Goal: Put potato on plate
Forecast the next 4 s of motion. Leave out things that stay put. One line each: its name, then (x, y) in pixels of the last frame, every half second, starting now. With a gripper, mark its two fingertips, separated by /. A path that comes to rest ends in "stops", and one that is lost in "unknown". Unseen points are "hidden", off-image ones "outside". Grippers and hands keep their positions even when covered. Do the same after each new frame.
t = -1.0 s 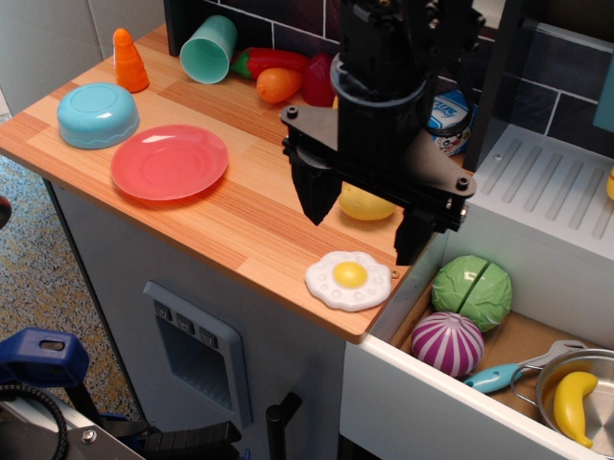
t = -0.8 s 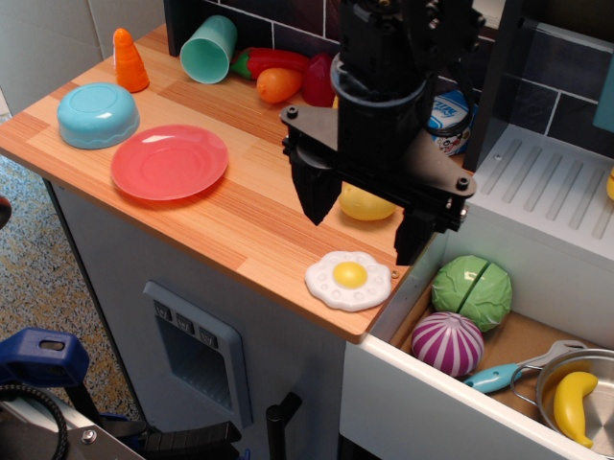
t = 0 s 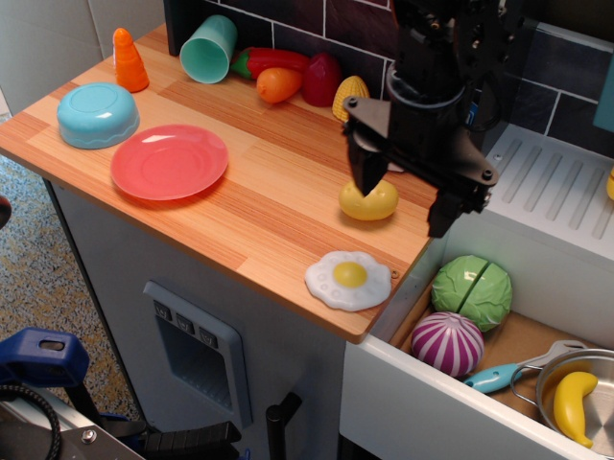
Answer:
yellow potato: (368, 199) (368, 199) (376, 214) (365, 210) (360, 210) (353, 211) (346, 213) (256, 163) (159, 127)
black robot gripper: (366, 195)/(435, 237) (361, 171)/(419, 212) (360, 182)/(412, 216) (354, 175)/(406, 209) (342, 189)/(395, 224) (331, 196)/(383, 232) (320, 203)/(370, 240) (234, 156)/(278, 190) (140, 120)/(180, 155)

